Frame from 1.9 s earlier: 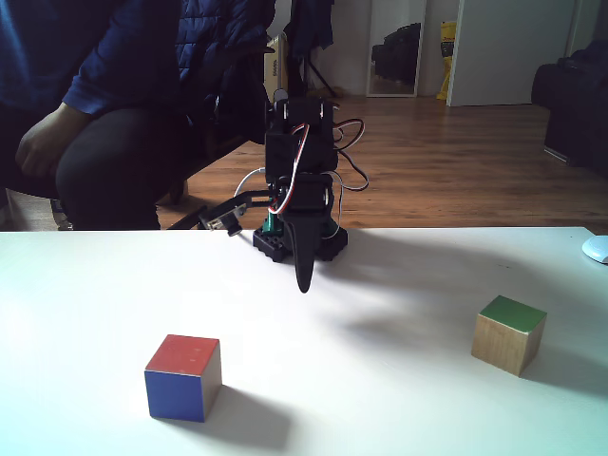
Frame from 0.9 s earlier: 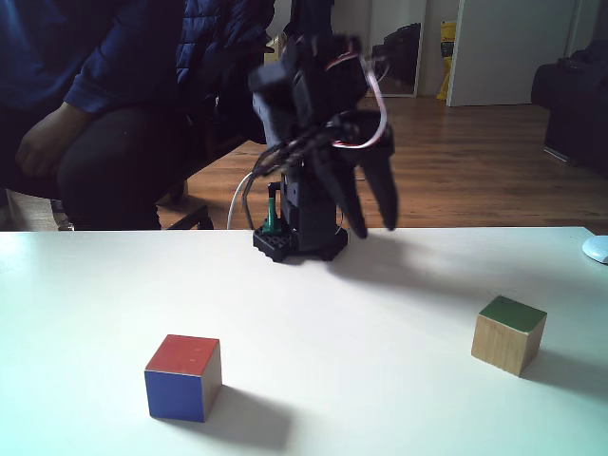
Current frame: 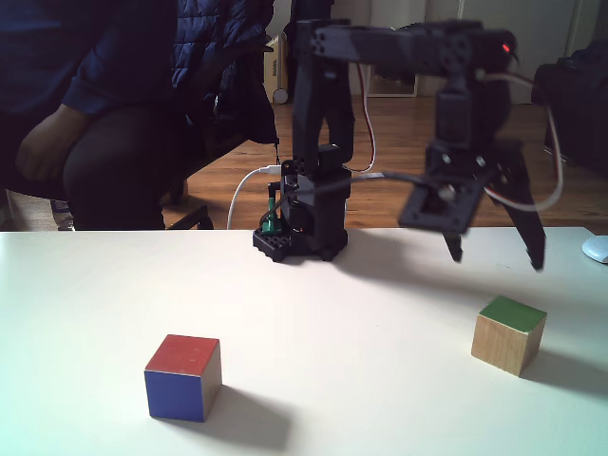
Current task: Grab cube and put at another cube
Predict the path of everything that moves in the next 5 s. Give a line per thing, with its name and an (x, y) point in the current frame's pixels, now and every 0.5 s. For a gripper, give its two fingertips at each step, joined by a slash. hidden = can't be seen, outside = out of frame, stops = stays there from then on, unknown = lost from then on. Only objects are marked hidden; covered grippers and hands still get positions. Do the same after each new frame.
wooden cube with green top: (509, 334) (510, 335) (510, 335) (508, 334) (505, 333) (502, 313) (481, 269) (343, 247) (265, 248) (227, 263) (189, 278)
gripper: (474, 257)/(545, 272) (493, 294)/(568, 320) (506, 311)/(580, 345) (503, 314)/(570, 346) (490, 324)/(536, 350) (495, 320)/(538, 344) (488, 265)/(531, 284) (357, 245)/(375, 263) (252, 238)/(242, 254) (200, 249)/(179, 269) (213, 273)/(195, 299)

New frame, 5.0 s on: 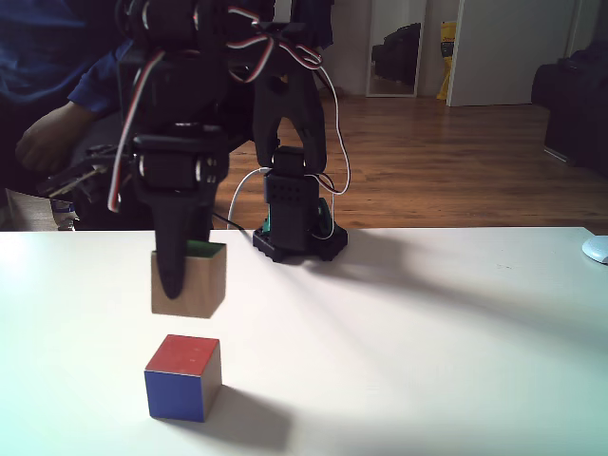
wooden cube with green top: (189, 278) (188, 305) (186, 315) (181, 314) (180, 323) (180, 327) stops
gripper: (213, 273)/(195, 299) (218, 301)/(199, 332) (214, 307)/(194, 340) (211, 307)/(189, 340) (208, 313)/(187, 347) (208, 318)/(186, 354) (213, 319)/(179, 373) (275, 210)/(260, 230) (323, 174)/(324, 149) (318, 260)/(319, 257) (330, 296)/(330, 296)

